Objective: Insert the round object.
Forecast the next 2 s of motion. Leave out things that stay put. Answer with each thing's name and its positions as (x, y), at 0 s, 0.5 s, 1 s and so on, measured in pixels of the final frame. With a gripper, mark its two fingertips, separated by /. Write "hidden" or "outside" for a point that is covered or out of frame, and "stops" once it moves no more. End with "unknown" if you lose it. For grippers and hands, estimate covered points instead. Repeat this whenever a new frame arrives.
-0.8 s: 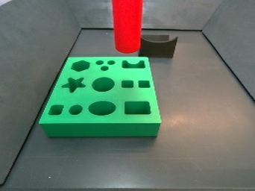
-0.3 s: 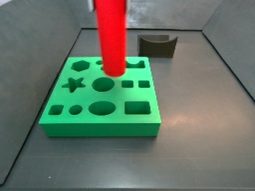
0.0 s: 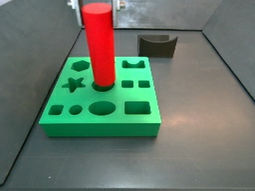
red cylinder: (100, 46) (98, 53) (100, 58) (99, 69) (98, 77)
robot gripper: (81, 26)/(115, 26) (79, 33)/(112, 34) (82, 38)/(113, 39) (83, 50)/(113, 51) (82, 59)/(112, 61)

